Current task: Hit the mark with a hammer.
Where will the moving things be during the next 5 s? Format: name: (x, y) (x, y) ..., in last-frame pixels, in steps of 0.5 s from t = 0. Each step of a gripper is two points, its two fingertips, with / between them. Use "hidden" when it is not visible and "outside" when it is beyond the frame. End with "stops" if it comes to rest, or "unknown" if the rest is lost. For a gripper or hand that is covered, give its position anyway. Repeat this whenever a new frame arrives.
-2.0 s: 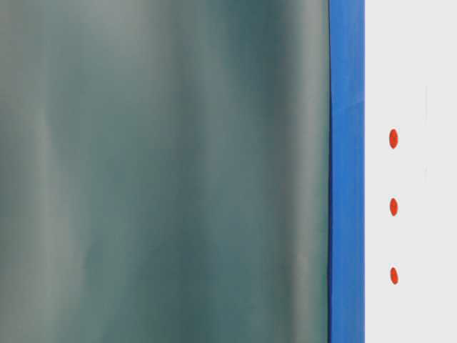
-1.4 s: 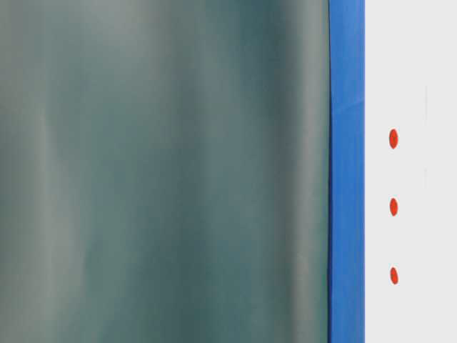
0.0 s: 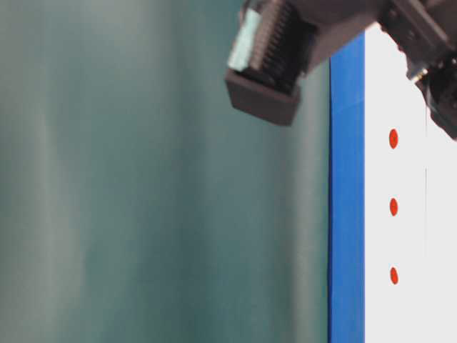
wooden mallet: hidden hidden (421, 261) (323, 264) (251, 250) (228, 247) (179, 254) (146, 253) (149, 252) (147, 252) (144, 252)
right black gripper: outside outside (444, 217)/(418, 214) (344, 212)/(328, 217) (267, 212)/(258, 214) (242, 203)/(234, 205) (199, 203)/(180, 206) (166, 212)/(133, 217) (165, 212)/(133, 219) (163, 212)/(131, 219) (159, 212)/(127, 219)

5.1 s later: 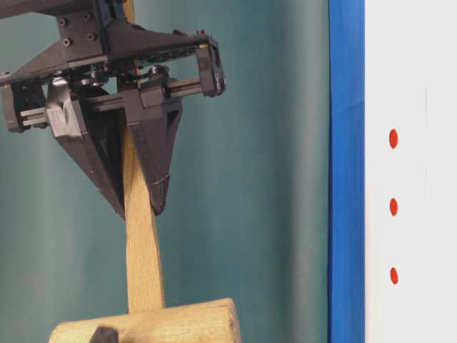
wooden mallet: (144, 252) (149, 250) (154, 248) (163, 247) (184, 247) (183, 247) (188, 247) (202, 240) (210, 224) (219, 209) (250, 210)
right black gripper: (159, 212)/(126, 219) (164, 209)/(121, 216) (170, 206)/(115, 213) (182, 200)/(122, 206) (218, 182)/(180, 183) (223, 180)/(197, 181) (221, 181)/(209, 185) (227, 171)/(216, 175) (235, 143)/(225, 147) (243, 116)/(234, 119) (275, 126)/(266, 130)
left black gripper: (107, 328)/(125, 325) (114, 320)/(131, 314) (121, 313)/(136, 302) (133, 309)/(144, 295) (161, 321)/(159, 303) (160, 325)/(157, 305) (156, 330)/(155, 307) (149, 333)/(151, 304) outside outside outside

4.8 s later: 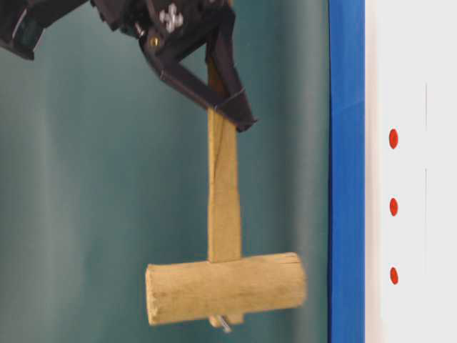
wooden mallet: (225, 211) (284, 209) (326, 206) (289, 194) (243, 156) (328, 142) (326, 121) (324, 101) (314, 85) (227, 107) (223, 180)
right black gripper: (248, 126)/(239, 130) (312, 127)/(303, 129) (355, 130)/(346, 130) (307, 123)/(300, 126) (268, 78)/(260, 81) (357, 56)/(348, 59) outside outside outside (253, 3)/(246, 7) (249, 80)/(242, 84)

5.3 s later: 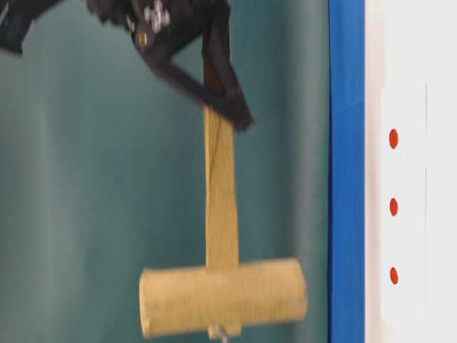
wooden mallet: (221, 222) (218, 238) (217, 242) (214, 243) (214, 244) (215, 243) (223, 244) (233, 247) (203, 247) (195, 247) (203, 245)
right black gripper: (247, 125)/(239, 129) (246, 164)/(238, 168) (245, 169)/(237, 173) (243, 171)/(234, 175) (244, 171)/(234, 177) (244, 171)/(235, 177) (242, 173)/(233, 177) (238, 176)/(225, 176) (245, 172)/(220, 168) (254, 171)/(227, 171) (261, 168)/(238, 170)
left black gripper: outside outside outside outside (207, 317)/(198, 293) (207, 314)/(200, 295) (209, 312)/(204, 296) (204, 307)/(212, 297) (163, 292)/(215, 302) (152, 296)/(211, 305) (155, 303)/(213, 311)

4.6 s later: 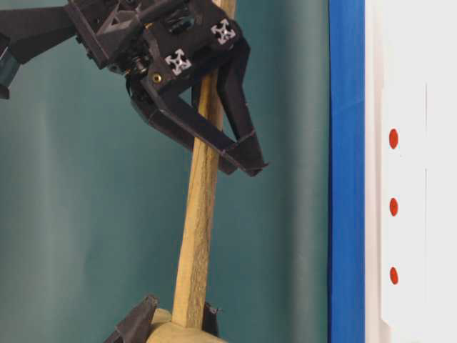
wooden mallet: (195, 247) (206, 245) (217, 243) (221, 233) (260, 227) (356, 233) (416, 239) hidden hidden hidden hidden
right black gripper: (257, 171)/(230, 172) (263, 167)/(241, 170) (268, 163)/(253, 167) (271, 137)/(258, 142) (312, 109)/(297, 116) (405, 99)/(391, 110) (456, 104)/(450, 117) outside outside outside outside
left black gripper: (151, 297)/(211, 306) (156, 305)/(214, 313) (161, 313)/(217, 320) outside outside outside outside outside outside outside outside

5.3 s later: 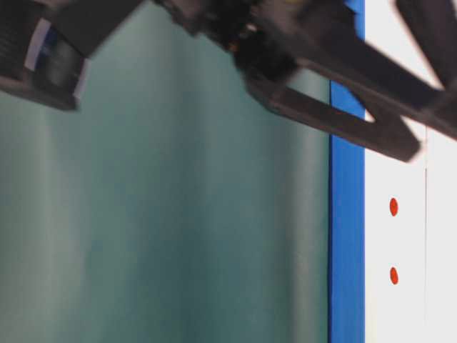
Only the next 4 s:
right black gripper: (456, 136)/(413, 155) (377, 140)/(334, 145) (271, 109)/(250, 113) outside outside outside outside outside outside

